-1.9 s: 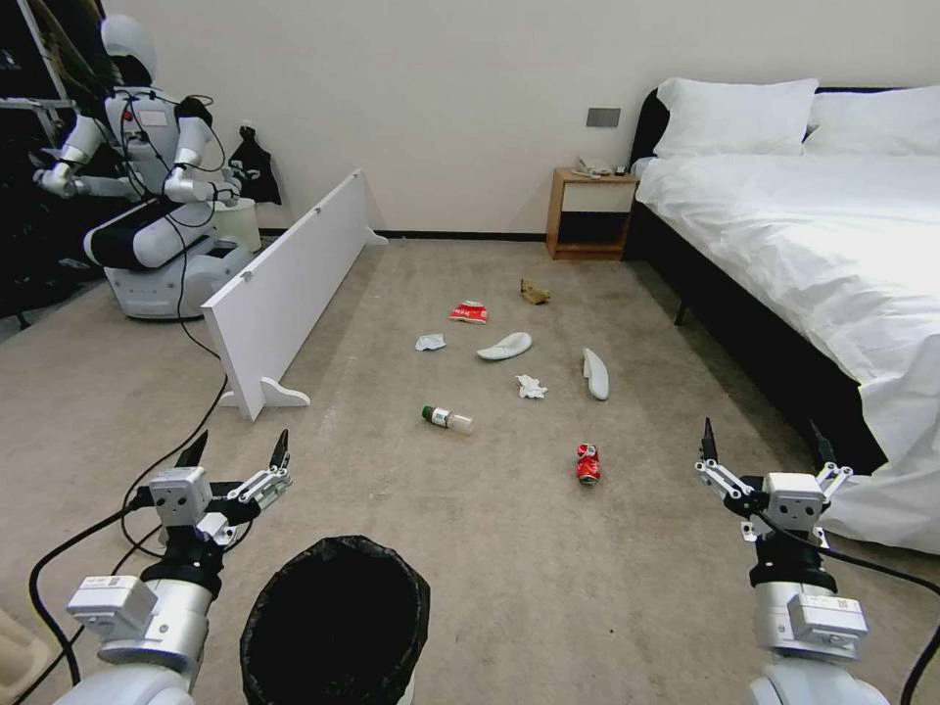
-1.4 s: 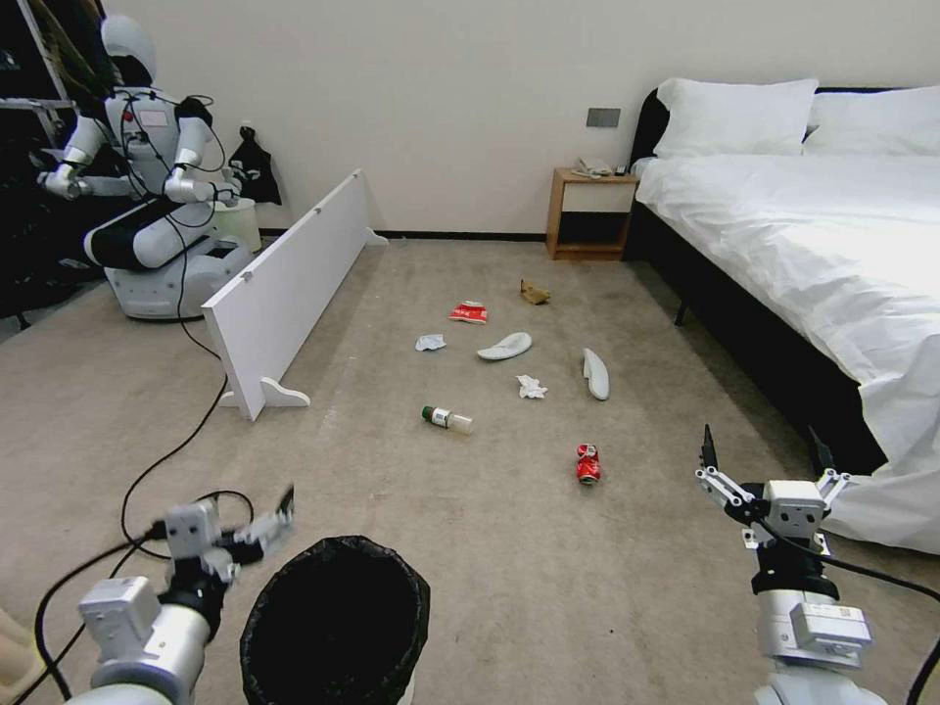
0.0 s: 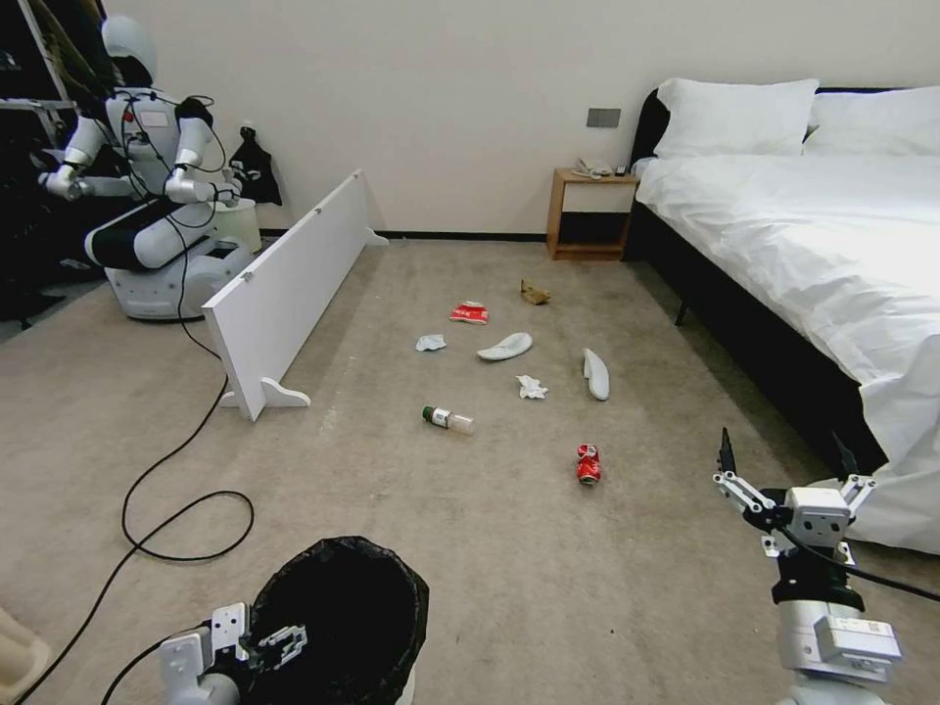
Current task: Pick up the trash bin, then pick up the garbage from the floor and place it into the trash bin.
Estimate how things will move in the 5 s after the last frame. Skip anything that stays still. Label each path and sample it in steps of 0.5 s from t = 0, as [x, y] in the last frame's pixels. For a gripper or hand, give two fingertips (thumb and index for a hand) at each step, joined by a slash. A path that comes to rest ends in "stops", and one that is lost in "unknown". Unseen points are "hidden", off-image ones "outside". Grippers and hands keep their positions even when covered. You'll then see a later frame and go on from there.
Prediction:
trash bin with black liner: [335, 632] [337, 632] [336, 626] [326, 588] [316, 551] [306, 540] [308, 545] [311, 548] stops
crushed red soda can: [587, 464] [589, 465] [590, 465] [589, 465] [587, 464] [591, 475] [596, 492] [609, 530] [621, 565] [632, 597] [643, 629]
clear bottle with green cap: [448, 420] [450, 421] [451, 421] [449, 421] [448, 420] [448, 428] [448, 441] [447, 470] [446, 497] [446, 520] [445, 543]
black cloth bag: [254, 170] [257, 172] [258, 173] [256, 172] [254, 170] [251, 171] [247, 173] [238, 177] [230, 180] [224, 183] [219, 185]
robot's left gripper: [239, 643]/[304, 625] [261, 645]/[289, 637] [269, 651]/[274, 649] [263, 618]/[265, 617] [225, 530]/[227, 529] [214, 526]/[216, 525] [219, 529]/[221, 529] [222, 531]/[224, 531] stops
robot's right gripper: [830, 438]/[726, 436] [836, 441]/[730, 439] [833, 445]/[727, 443] [844, 466]/[739, 460] [832, 516]/[734, 512] [816, 525]/[722, 523] [817, 521]/[723, 519] [812, 521]/[720, 519] [816, 518]/[722, 517] [821, 516]/[725, 515] [824, 513]/[727, 513]

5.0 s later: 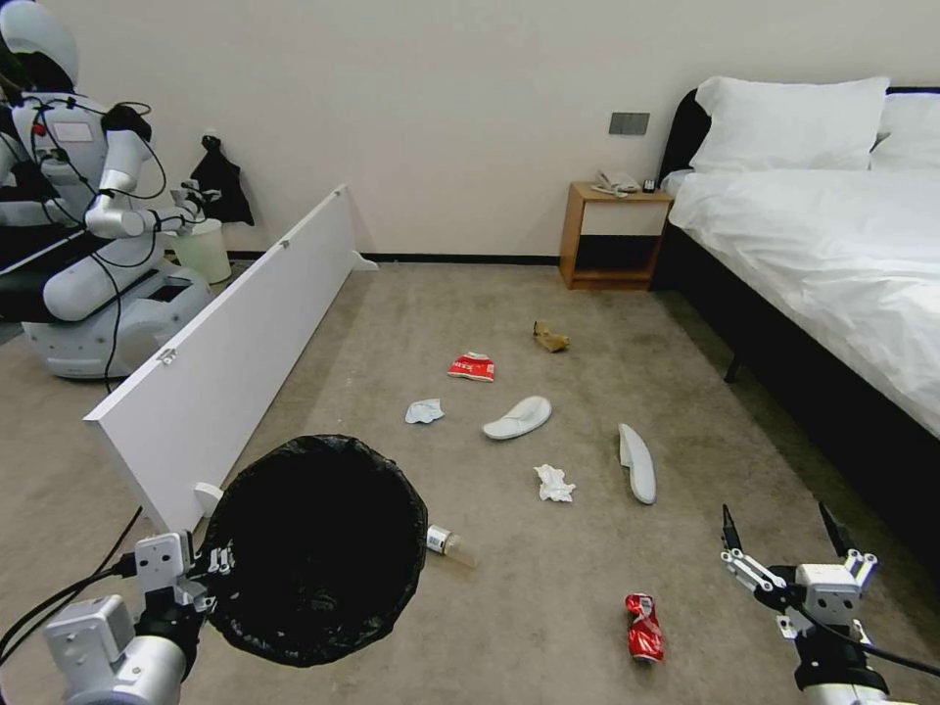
trash bin with black liner: [316, 551] [309, 549] [303, 548] [301, 548] [301, 550] [300, 555] [296, 561] [294, 561] [295, 562] [299, 565] [320, 569]
crushed red soda can: [643, 629] [643, 629] [643, 629] [643, 629] [643, 629] [643, 629] [643, 629] [643, 629] [644, 629] [648, 618] [666, 565]
robot's left gripper: [226, 532]/[228, 532] [220, 530]/[222, 530] [211, 530]/[214, 529] [210, 530]/[212, 530] [211, 532]/[213, 531] [211, 535]/[213, 535] [205, 544]/[208, 544] [204, 543]/[207, 543] [205, 544]/[207, 543] [205, 547]/[208, 547] [208, 551]/[210, 551]
robot's right gripper: [824, 513]/[727, 513] [792, 544]/[705, 539] [726, 587]/[654, 581] [703, 608]/[636, 600] [694, 628]/[630, 619] [687, 633]/[625, 624] [674, 643]/[617, 633] [673, 639]/[617, 628] [673, 641]/[621, 630] [664, 642]/[638, 637] [662, 644]/[655, 643]

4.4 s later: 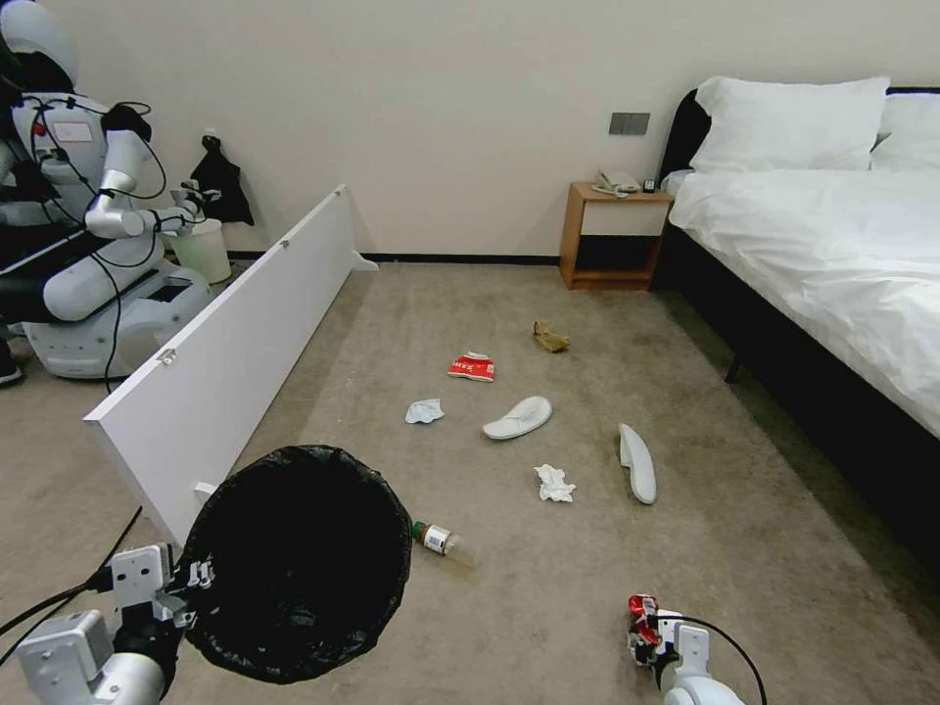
trash bin with black liner: [295, 564] [316, 568] [336, 572] [357, 576] [358, 582] [358, 589] [357, 587] [359, 585] [358, 585] [341, 580] [299, 568]
crushed red soda can: [645, 629] [662, 575] [680, 522] [698, 469] [555, 422] [412, 375] [359, 434] [362, 535] [362, 618] [345, 625] [303, 616]
human hand: outside outside outside outside outside [184, 123]/[194, 122] [196, 136]/[208, 134] [201, 142]/[214, 140] [200, 142]/[213, 140] [201, 139]/[214, 137] [206, 146]/[218, 145]
robot's left gripper: [205, 547]/[207, 546] [206, 551]/[208, 551] [229, 548]/[231, 548] [274, 547]/[275, 547] [285, 562]/[286, 562] [276, 567]/[277, 567] [276, 561]/[277, 561] [278, 559]/[279, 558] [279, 559]/[281, 559] [262, 559]/[264, 558] [215, 552]/[217, 552]
robot's right gripper: [665, 642]/[635, 635] [658, 645]/[652, 644] [689, 602]/[681, 600] [694, 484]/[686, 483] [562, 384]/[555, 388] [400, 389]/[394, 394] [369, 474]/[363, 481] [376, 519]/[364, 534] [383, 512]/[343, 562] [423, 455]/[369, 510] [543, 430]/[485, 453]

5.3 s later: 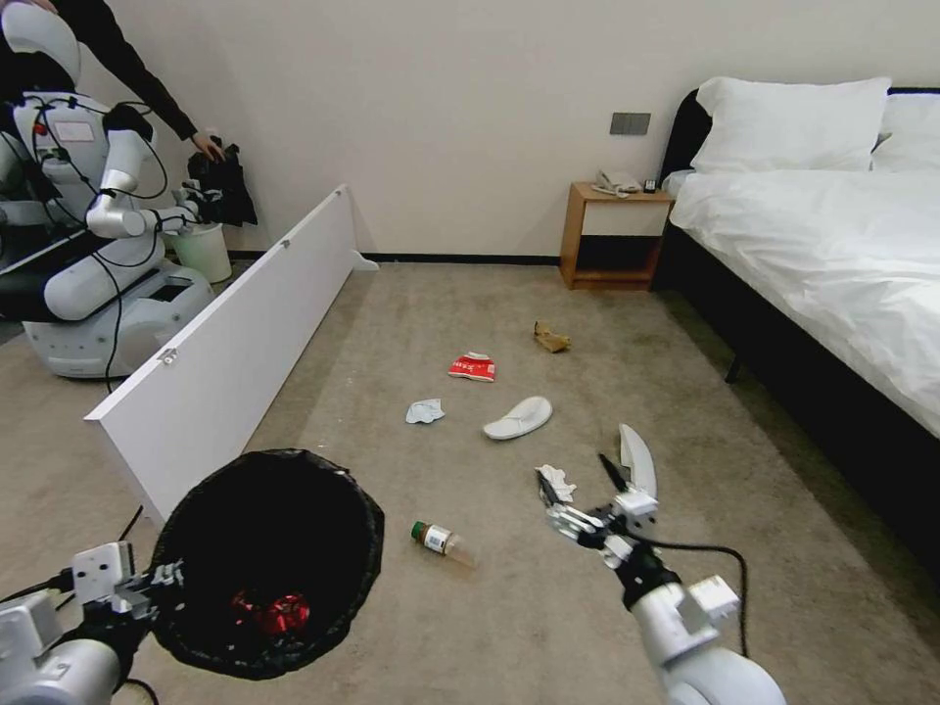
trash bin with black liner: [267, 564] [247, 567] [239, 569] [249, 571] [255, 569] [259, 568] [261, 568] stops
crushed red soda can: [273, 613] [257, 615] [251, 618] [260, 619] [267, 617] [271, 615] [272, 615] stops
clear bottle with green cap: [445, 543] [445, 543] [445, 545] [444, 549] [444, 553] [444, 558] [445, 564] [444, 573] [444, 585] [443, 597] [442, 610]
human hand: [211, 159]/[223, 159] [213, 160]/[227, 160] [214, 160]/[228, 159] [212, 159]/[227, 157] [209, 155]/[223, 154] [209, 156]/[221, 157] [209, 162]/[222, 166] [210, 160]/[222, 162] [181, 167]/[190, 166] [181, 181]/[192, 181] [182, 194]/[194, 195]
robot's left gripper: [175, 554]/[177, 554] [132, 563]/[134, 562] [149, 562]/[151, 561] [162, 566]/[164, 566] [168, 562]/[170, 562] [168, 562]/[170, 561] [172, 561]/[174, 561] stops
robot's right gripper: [609, 465]/[546, 479] [716, 534]/[640, 542] [738, 548]/[660, 552] [734, 552]/[657, 557] [736, 550]/[657, 556] [735, 549]/[657, 555] stops

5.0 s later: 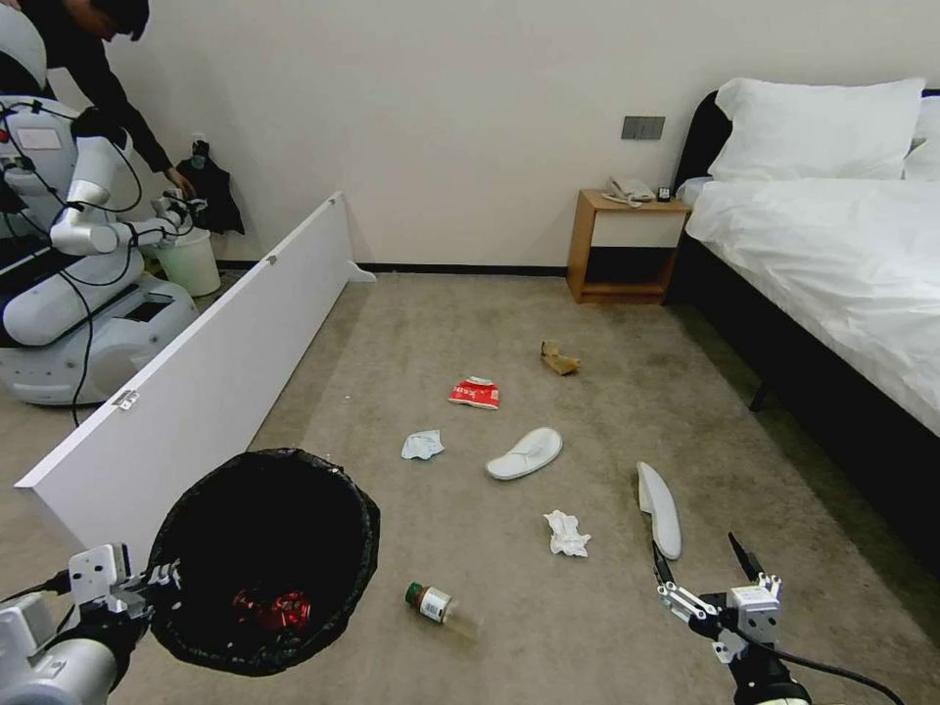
clear bottle with green cap: [442, 610] [444, 618] [444, 618] [444, 618] [444, 618] [444, 618] [444, 618] [451, 611] [452, 610] [457, 602] [468, 578]
human hand: [182, 194]/[194, 195] [192, 200]/[207, 200] [194, 200]/[206, 198] [202, 188]/[216, 191] [200, 191]/[213, 193] [195, 194]/[207, 196] [197, 200]/[210, 202] [204, 183]/[217, 182] [193, 171]/[206, 165] outside outside
robot's right gripper: [732, 542]/[656, 549] [731, 541]/[655, 547] [642, 562]/[589, 592] [564, 601]/[522, 644] [509, 603]/[468, 643] [494, 604]/[455, 642] [483, 622]/[444, 658] [489, 619]/[451, 653] [489, 617]/[453, 647] [490, 622]/[472, 635] [492, 618]/[475, 632]

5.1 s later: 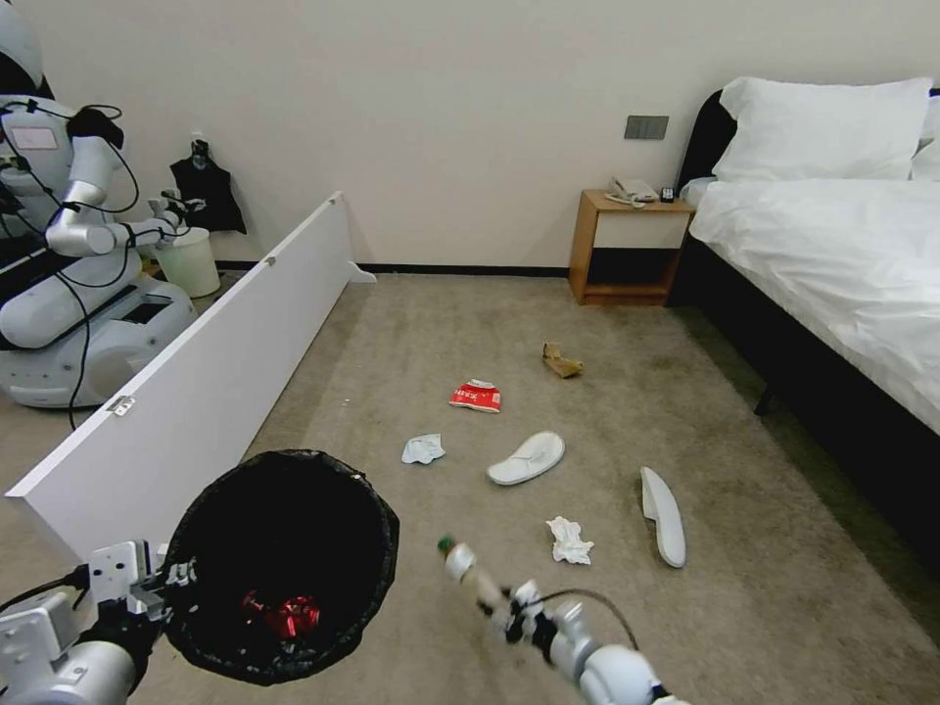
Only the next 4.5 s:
trash bin with black liner: [280, 567] [300, 573] [314, 580] [326, 586] [327, 588] [326, 591] [329, 593] [331, 596] [328, 595] [324, 594]
crushed red soda can: [285, 615] [301, 620] [315, 628] [327, 635] [329, 637] [328, 639] [333, 641] stops
clear bottle with green cap: [470, 573] [536, 477] [478, 440] [417, 408] [340, 413] [271, 463] [262, 509] [328, 602] [348, 619] [352, 615]
robot's left gripper: [190, 552]/[192, 551] [215, 553]/[217, 552] [235, 559]/[237, 558] [240, 564]/[242, 563] [241, 567]/[243, 566] stops
robot's right gripper: [498, 597]/[480, 610] [572, 504]/[552, 518] [546, 443]/[527, 468] [459, 445]/[444, 476] [387, 457]/[374, 495] [328, 507]/[318, 552] [322, 526]/[311, 577] [339, 513]/[319, 615] [345, 487]/[326, 590] [590, 349]/[548, 401]

